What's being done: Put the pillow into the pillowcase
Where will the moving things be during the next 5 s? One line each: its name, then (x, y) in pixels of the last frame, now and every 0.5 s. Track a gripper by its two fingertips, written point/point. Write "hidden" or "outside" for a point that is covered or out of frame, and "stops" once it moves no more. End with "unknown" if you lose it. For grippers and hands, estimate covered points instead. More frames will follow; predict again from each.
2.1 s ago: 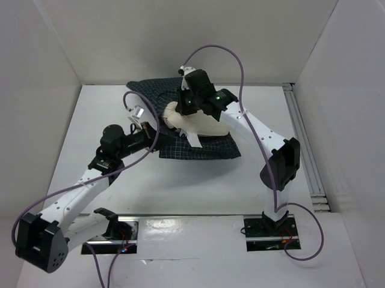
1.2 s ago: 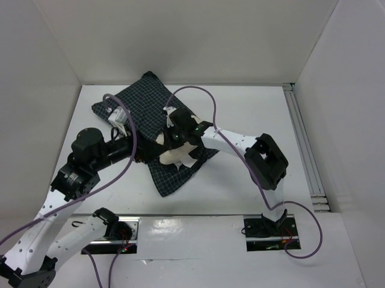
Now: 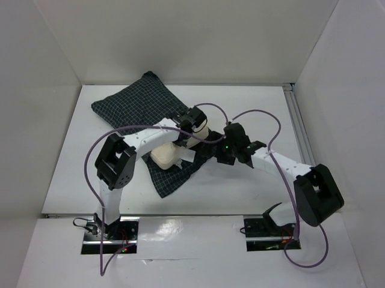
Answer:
cream pillow: (153, 124) (148, 113) (160, 119) (163, 117) (165, 115) (166, 113) (165, 111) stops
dark checked pillowcase: (156, 131) (153, 124) (165, 127) (164, 125) (163, 123) (162, 120) stops
robot's left gripper: (175, 142)/(175, 142) (161, 123)/(161, 123) (183, 123)/(183, 123) (193, 116)/(193, 116) (189, 109)/(189, 109) (186, 102)/(186, 102) (181, 99)/(181, 99) (180, 100)/(180, 100) stops
robot's right gripper: (201, 154)/(217, 160) (183, 153)/(194, 158) (213, 134)/(213, 134) (226, 130)/(230, 132) (200, 125)/(203, 128) (186, 116)/(191, 120) (189, 112)/(196, 116) (190, 115)/(191, 115) (205, 109)/(207, 110) (197, 111)/(197, 111) (188, 110)/(194, 112)

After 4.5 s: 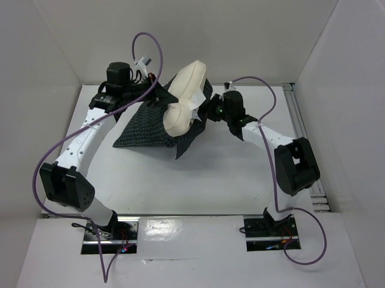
cream pillow: (163, 110) (163, 110) (162, 111) (162, 114) (171, 120) (176, 124) (178, 126) (179, 128) stops
dark checked pillowcase: (162, 118) (162, 118) (161, 118) (166, 121) (179, 127) (181, 130) (182, 131) (184, 134) (187, 136) stops
robot's left gripper: (177, 100)/(177, 100) (177, 100)/(177, 100) (177, 102)/(177, 102) (177, 107)/(177, 107) (186, 129)/(186, 129) (201, 110)/(213, 112) (213, 113)/(230, 119) (220, 127)/(220, 127) (218, 137)/(218, 137) (220, 137)/(220, 137) (221, 141)/(221, 141)
robot's right gripper: (198, 110)/(199, 111) (189, 110)/(193, 111) (190, 111)/(190, 111) (216, 112)/(216, 112) (219, 117)/(219, 117) (225, 127)/(225, 127) (225, 126)/(225, 126) (230, 130)/(230, 130) (228, 131)/(228, 131) (225, 129)/(225, 129) (225, 129)/(225, 129)

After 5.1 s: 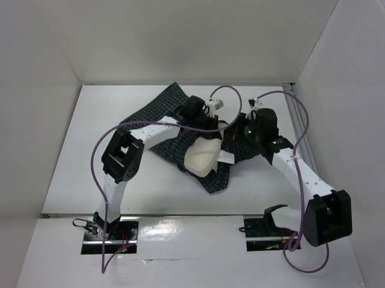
cream pillow: (180, 130) (178, 129) (174, 131) (171, 131) (169, 130) (167, 129) (166, 123) (164, 110) (164, 105) stops
dark checked pillowcase: (189, 136) (187, 134) (185, 135) (181, 136) (175, 134) (173, 133) (173, 127) (174, 115) (174, 110) stops
robot's left gripper: (220, 143)/(220, 143) (220, 140)/(220, 140) (217, 146)/(217, 146) (212, 129)/(214, 129) (191, 127)/(196, 128) (177, 160)/(192, 172) (185, 153)/(185, 153) (181, 122)/(181, 122) (183, 118)/(183, 118) stops
robot's right gripper: (225, 129)/(225, 129) (213, 127)/(213, 127) (215, 140)/(215, 140) (227, 121)/(236, 122) (230, 139)/(235, 141) (222, 151)/(229, 153) (221, 154)/(228, 157) (213, 140)/(218, 143) (200, 123)/(205, 126) (199, 115)/(202, 117) (203, 116)/(203, 116)

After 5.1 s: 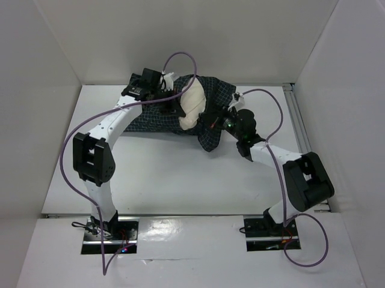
cream pillow: (164, 104) (163, 109) (162, 111) (161, 111) (161, 111) (160, 112) (160, 113) (160, 114) (162, 115) (164, 115) (166, 115)
dark checked pillowcase: (174, 108) (170, 112) (170, 114) (170, 116) (169, 116) (169, 117) (168, 118) (167, 120) (168, 119) (170, 117) (172, 116)
robot's left gripper: (184, 115)/(184, 115) (191, 128)/(191, 128) (191, 134)/(191, 134) (183, 106)/(183, 105) (144, 106)/(144, 106) (134, 115)/(135, 114) (126, 118)/(132, 114) (99, 128)/(108, 116) (100, 134)/(108, 121) (105, 123)/(105, 123) (101, 136)/(107, 121)
robot's right gripper: (201, 115)/(201, 115) (183, 120)/(183, 120) (192, 133)/(192, 133) (210, 132)/(216, 133) (199, 111)/(206, 111) (203, 113)/(203, 113) (179, 95)/(186, 95) (208, 117)/(222, 120) (198, 165)/(212, 164) (199, 167)/(200, 167) (215, 147)/(215, 147)

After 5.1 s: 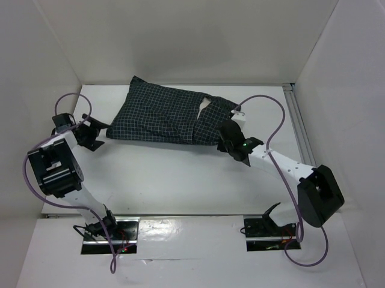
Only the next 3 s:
cream pillow: (167, 115) (166, 116) (166, 118) (169, 123) (173, 130) (178, 132) (176, 127)
dark checked pillowcase: (172, 115) (171, 117) (170, 119) (173, 124) (175, 131) (180, 133) (179, 127)
robot's left gripper: (104, 141)/(109, 126) (115, 131)/(115, 131) (98, 112)/(98, 112) (97, 109)/(97, 109) (88, 80)/(88, 80) (104, 95)/(116, 82) (100, 102)/(115, 92)
robot's right gripper: (222, 144)/(222, 144) (222, 147)/(222, 147) (234, 139)/(234, 139) (244, 117)/(244, 117) (265, 96)/(265, 96) (247, 96)/(267, 104) (262, 99)/(282, 109)

